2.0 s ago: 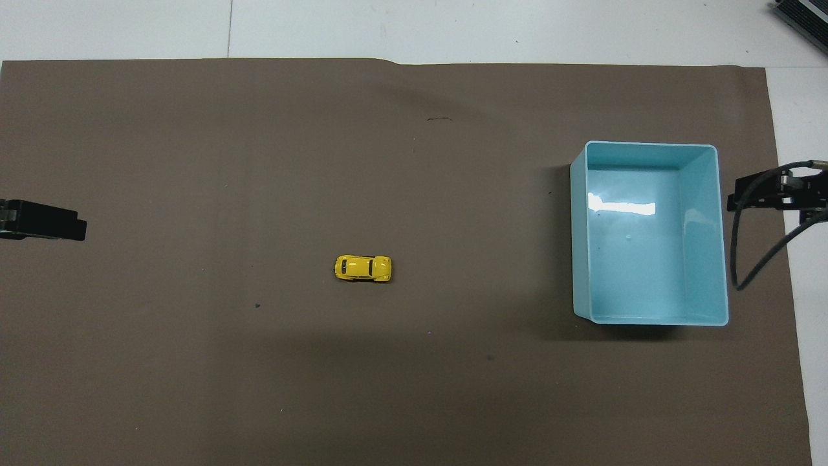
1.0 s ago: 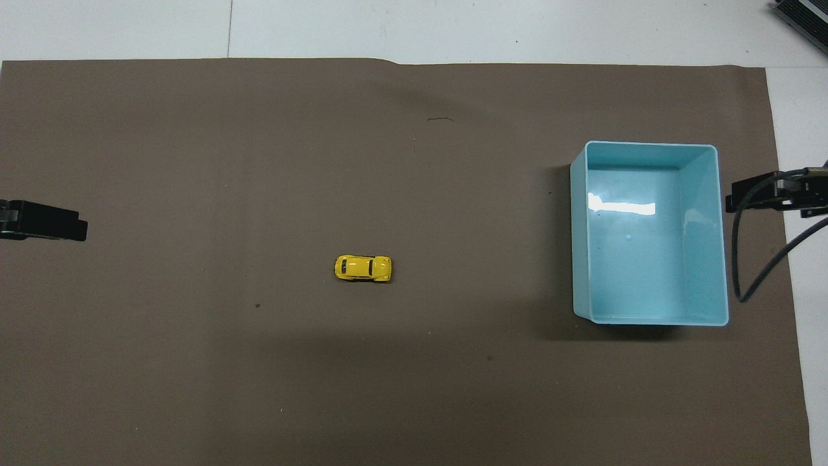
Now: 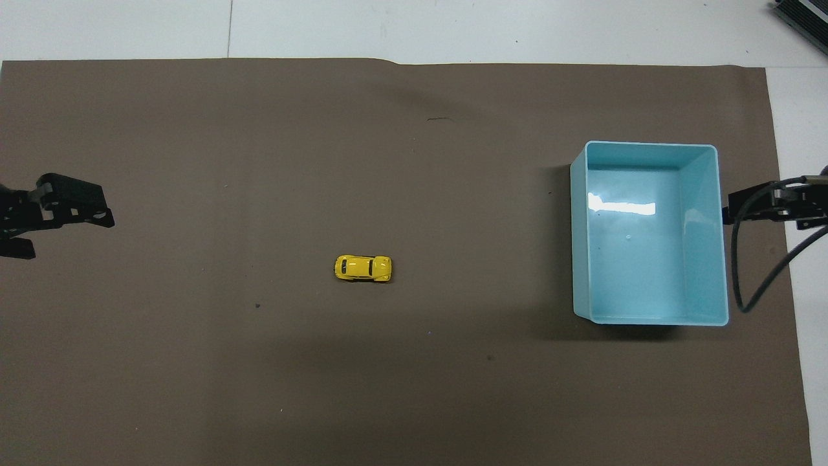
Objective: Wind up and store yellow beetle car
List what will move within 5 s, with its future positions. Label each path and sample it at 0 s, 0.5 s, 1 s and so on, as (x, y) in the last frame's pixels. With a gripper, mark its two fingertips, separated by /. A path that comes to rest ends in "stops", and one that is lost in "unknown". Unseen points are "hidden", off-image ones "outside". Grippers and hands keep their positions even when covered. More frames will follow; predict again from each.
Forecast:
robot's left gripper: (102, 217)/(26, 247) (131, 209)/(71, 261) (159, 180)/(138, 251) (177, 169)/(180, 237) (219, 164)/(230, 227) (298, 170)/(314, 224) (352, 227)/(360, 274) (350, 236)/(359, 282) (352, 246)/(362, 290) (354, 241)/(364, 284) (358, 251)/(363, 270)

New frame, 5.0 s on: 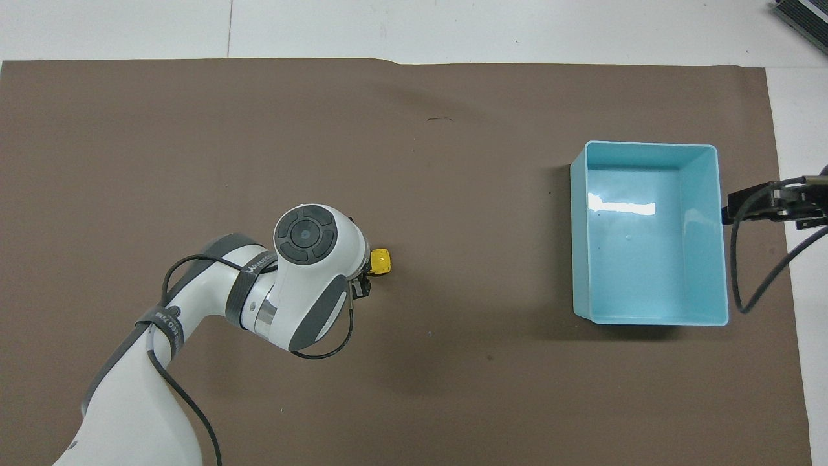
yellow beetle toy car: (362, 264) (360, 264) (346, 264) (330, 263) (323, 263) (315, 263) (346, 258) (449, 238) (540, 219) stops
robot's left gripper: (358, 251)/(363, 270) (356, 251)/(361, 270) (343, 251)/(348, 270) (324, 250)/(330, 269) (315, 250)/(321, 269) (305, 249)/(312, 270) (288, 216)/(303, 261) (289, 216)/(304, 262) (289, 205)/(305, 252) (272, 158)/(286, 211) (253, 153)/(242, 212)
robot's right gripper: (799, 219)/(729, 216) (799, 219)/(729, 216) (799, 219)/(729, 216) (799, 219)/(729, 216) (799, 219)/(729, 216) (799, 219)/(729, 216) (799, 219)/(729, 216) (799, 220)/(729, 216) (799, 221)/(729, 217) (781, 223)/(711, 216) (737, 235)/(671, 209)

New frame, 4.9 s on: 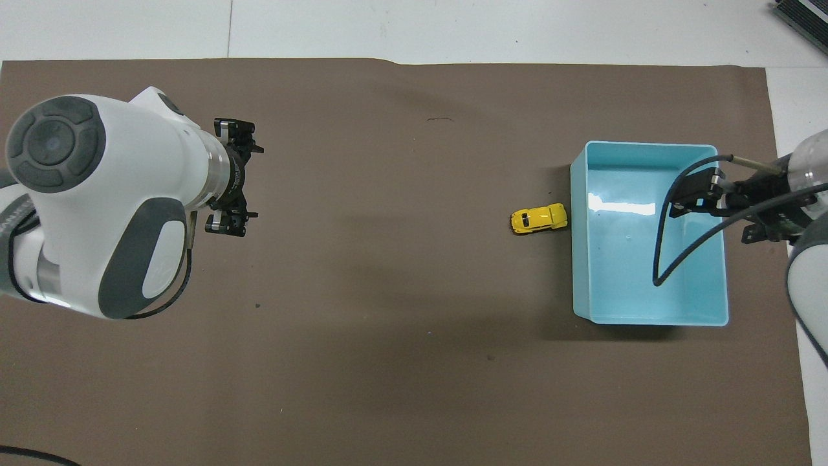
yellow beetle toy car: (540, 219) (540, 219) (540, 219) (540, 219) (540, 219) (540, 219) (540, 219) (537, 220) (536, 217) (548, 203) (573, 199)
robot's left gripper: (255, 150)/(251, 210) (230, 161)/(196, 214) (183, 169)/(129, 210) (123, 207)/(52, 218) (102, 214)/(28, 207) (82, 222)/(1, 213) (80, 223)/outside stops
robot's right gripper: (746, 232)/(678, 210) (695, 242)/(640, 200) (634, 231)/(603, 177) (594, 218)/(579, 163) (574, 222)/(563, 172) (559, 232)/(547, 186) (544, 241)/(533, 198) (536, 236)/(530, 213) (532, 230)/(525, 207) (547, 221)/(536, 196) (568, 223)/(549, 200)

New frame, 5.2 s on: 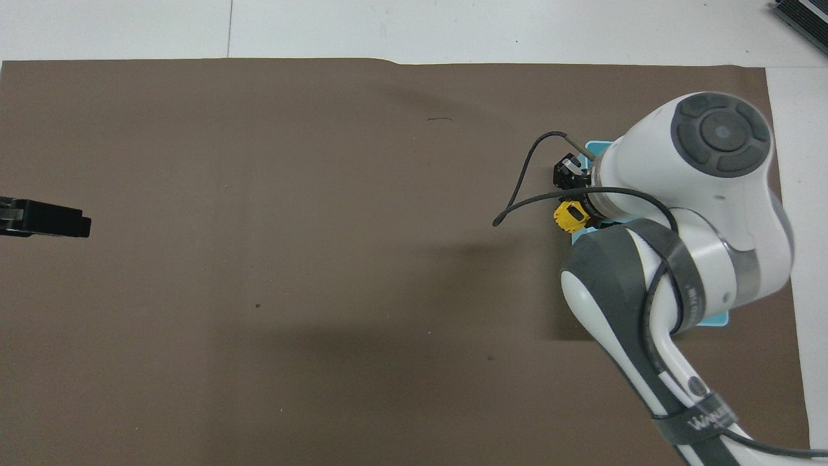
yellow beetle toy car: (583, 198) (640, 195) (679, 205) (663, 229) (646, 247) (639, 258) (633, 263) stops
robot's right gripper: (589, 220)/(568, 198) (651, 212)/(623, 197) (694, 215)/(664, 211) (675, 237)/(649, 238) (657, 254)/(632, 255) (650, 265)/(626, 265) (644, 269)/(621, 270) (664, 258)/(619, 260) (704, 221)/(653, 222) (745, 206)/(685, 204) (792, 209)/(723, 206)

